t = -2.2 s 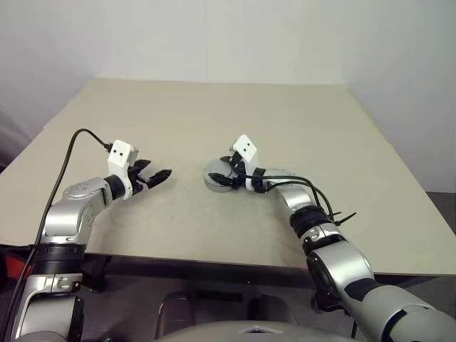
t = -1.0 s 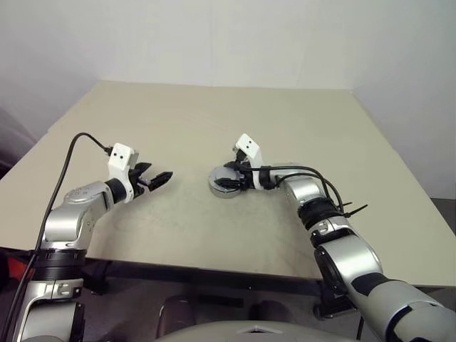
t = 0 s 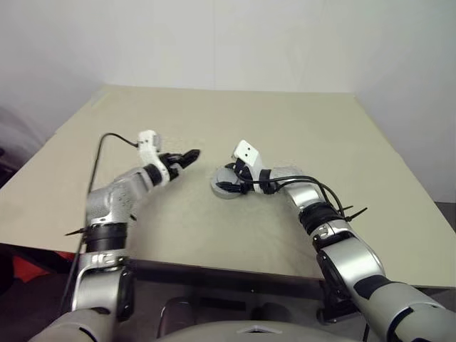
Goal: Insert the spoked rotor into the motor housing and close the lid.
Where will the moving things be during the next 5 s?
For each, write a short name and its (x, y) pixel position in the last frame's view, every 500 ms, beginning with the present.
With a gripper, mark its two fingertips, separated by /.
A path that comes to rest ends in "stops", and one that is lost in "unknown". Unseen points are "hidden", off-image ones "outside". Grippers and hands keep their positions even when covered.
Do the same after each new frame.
round grey motor housing with lid: (227, 182) (227, 182) (227, 183) (227, 185) (227, 184) (227, 183) (229, 183) (222, 180) (210, 180) (207, 179) (208, 177)
left gripper: (199, 150)/(183, 155) (213, 165)/(201, 170) (221, 172)/(212, 178) (223, 173)/(213, 179) (226, 172)/(214, 179) (226, 172)/(214, 179) (224, 172)/(214, 179) (218, 172)/(209, 179) (216, 171)/(206, 179) (207, 173)/(199, 179) (202, 175)/(193, 181)
right gripper: (216, 184)/(224, 166) (215, 184)/(224, 166) (215, 184)/(224, 167) (215, 188)/(225, 167) (234, 191)/(240, 167) (252, 161)/(258, 160) (244, 178)/(253, 187) (224, 175)/(237, 188) (212, 171)/(225, 186) (209, 170)/(222, 185) (209, 163)/(222, 178)

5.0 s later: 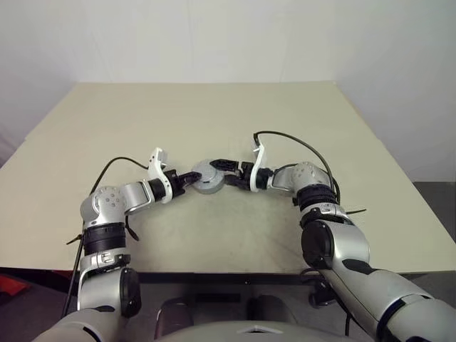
round grey motor housing with lid: (208, 177) (200, 173) (198, 173) (199, 176) (215, 167) (216, 166) (224, 166) stops
left gripper: (202, 175)/(193, 181) (187, 174)/(183, 179) (195, 185)/(190, 189) (195, 186)/(192, 190) (205, 172)/(200, 177) (205, 172)/(200, 177) (206, 175)/(201, 180) (205, 175)/(199, 180) (204, 174)/(198, 179) (195, 169)/(190, 175) (187, 166)/(182, 172)
right gripper: (209, 163)/(222, 178) (202, 155)/(213, 167) (195, 169)/(205, 179) (195, 167)/(207, 177) (198, 169)/(212, 177) (198, 167)/(212, 176) (209, 174)/(217, 173) (226, 167)/(235, 167) (225, 152)/(242, 148) (212, 162)/(229, 152) (209, 167)/(227, 152)

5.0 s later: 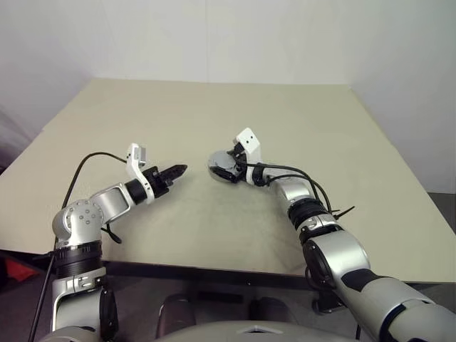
left gripper: (187, 166)/(182, 172) (185, 165)/(180, 171) (186, 165)/(181, 171) (188, 167)/(183, 172) (192, 166)/(187, 172) (193, 165)/(188, 172) (196, 166)/(192, 172) (199, 169)/(195, 175) (202, 170)/(197, 175) (200, 169)/(196, 175) (207, 152)/(203, 158)
right gripper: (209, 167)/(227, 152) (214, 166)/(227, 152) (214, 166)/(227, 152) (213, 167)/(226, 152) (213, 167)/(226, 152) (214, 169)/(224, 152) (216, 168)/(225, 151) (220, 165)/(228, 149) (221, 162)/(234, 151) (223, 168)/(233, 152) (223, 168)/(233, 152)

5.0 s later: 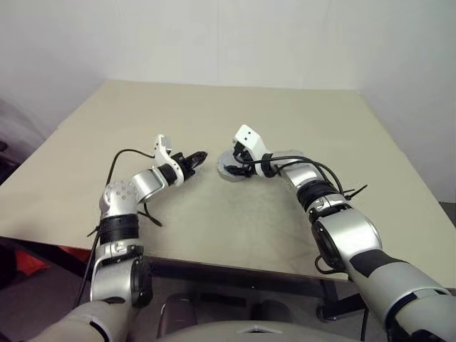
round grey motor housing with lid: (233, 166) (233, 166) (232, 166) (232, 166) (233, 165) (234, 165) (234, 165) (232, 165) (230, 164) (227, 162) (224, 160)
left gripper: (207, 152)/(203, 158) (217, 152)/(212, 158) (224, 156)/(217, 160) (227, 157)/(220, 161) (228, 156)/(221, 160) (229, 156)/(221, 160) (228, 155)/(221, 160) (227, 155)/(220, 160) (224, 155)/(218, 160) (221, 153)/(215, 159) (217, 152)/(212, 158)
right gripper: (223, 168)/(233, 152) (223, 168)/(233, 152) (222, 168)/(234, 152) (223, 166)/(235, 150) (228, 157)/(239, 142) (233, 149)/(243, 133) (236, 144)/(247, 137) (238, 158)/(247, 160) (233, 162)/(242, 169) (227, 160)/(237, 169) (221, 157)/(233, 168)

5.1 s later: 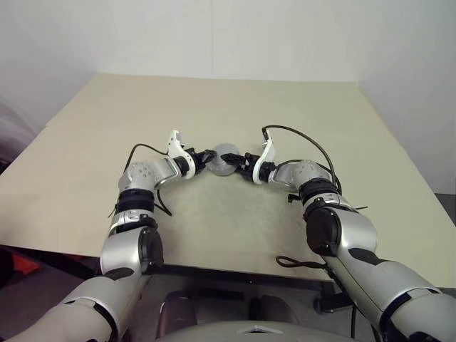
round grey motor housing with lid: (224, 160) (217, 148) (200, 115) (196, 122) (191, 130) (193, 131) (193, 134) (193, 135) (192, 140) (194, 140) (199, 137)
left gripper: (217, 152)/(212, 158) (186, 134)/(182, 143) (161, 145)/(159, 154) (168, 131)/(168, 150) (179, 113)/(181, 146) (186, 111)/(187, 142) (186, 116)/(186, 138) (186, 117)/(186, 140) (185, 123)/(186, 144) (189, 124)/(189, 146) (198, 128)/(200, 152)
right gripper: (220, 157)/(232, 168) (214, 143)/(223, 158) (201, 108)/(206, 129) (196, 115)/(203, 135) (191, 124)/(200, 143) (193, 125)/(202, 144) (193, 129)/(203, 146) (192, 130)/(203, 147) (192, 135)/(202, 151) (194, 135)/(204, 151) (197, 132)/(207, 148)

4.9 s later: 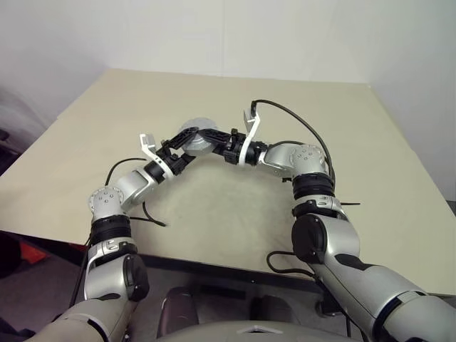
round grey motor housing with lid: (199, 137) (198, 136) (197, 135) (194, 139) (128, 146) (120, 167) (126, 172) (133, 176) (138, 174) (132, 176) (129, 178)
left gripper: (198, 128)/(200, 152) (197, 126)/(199, 149) (196, 124)/(196, 145) (191, 128)/(191, 149) (125, 137)/(128, 155) (115, 157)/(121, 174) (126, 165)/(131, 183) (140, 175)/(143, 197) (204, 175)/(191, 180) (210, 189)/(192, 183) (216, 183)/(197, 174)
right gripper: (197, 132)/(207, 148) (196, 131)/(207, 148) (195, 131)/(206, 148) (191, 127)/(206, 145) (196, 127)/(209, 140) (197, 130)/(209, 144) (197, 132)/(209, 146) (198, 135)/(211, 148) (224, 175)/(237, 161) (252, 195)/(259, 175) (253, 189)/(261, 170)

